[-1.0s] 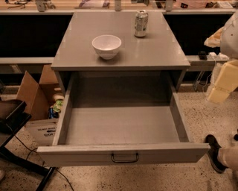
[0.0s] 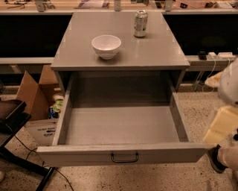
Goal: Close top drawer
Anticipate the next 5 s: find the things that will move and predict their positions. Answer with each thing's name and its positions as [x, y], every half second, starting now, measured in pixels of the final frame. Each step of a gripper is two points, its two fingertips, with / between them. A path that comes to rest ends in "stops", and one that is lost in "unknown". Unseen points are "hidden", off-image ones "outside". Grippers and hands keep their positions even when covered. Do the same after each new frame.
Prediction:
large gray drawer: [123, 120] [123, 120] [123, 120] [123, 120] [123, 120] [123, 120] [123, 120] [123, 115] [122, 110] [122, 107] [122, 105]
white gripper with yellow fingers: [206, 83]/[205, 141] [200, 123]/[197, 162] [186, 160]/[187, 166] [179, 166]/[179, 170] [173, 162]/[173, 167] [165, 159]/[165, 163] [163, 157]/[162, 160] [157, 149]/[156, 153] [151, 141]/[150, 145] [145, 130]/[144, 134] [144, 123]/[144, 128]

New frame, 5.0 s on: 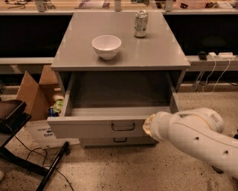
large gray drawer: [122, 105] [122, 102] [122, 100] [121, 99] [121, 95] [122, 93] [121, 91] [121, 90] [121, 89] stops
white gripper with yellow fingers: [144, 123]/[144, 128] [144, 120]/[143, 125] [142, 119]/[141, 123] [141, 118]/[140, 122] [140, 115]/[139, 119] [140, 112]/[138, 116] [139, 109]/[138, 114] [139, 107]/[137, 112] [142, 100]/[135, 122] [143, 99]/[135, 122] [144, 96]/[138, 115]

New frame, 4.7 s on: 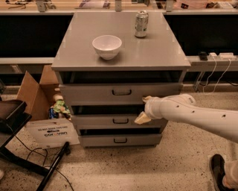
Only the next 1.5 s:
white gripper with yellow fingers: [143, 99]/[135, 122] [145, 95]/[140, 111] [146, 91]/[144, 101] [148, 89]/[147, 94]

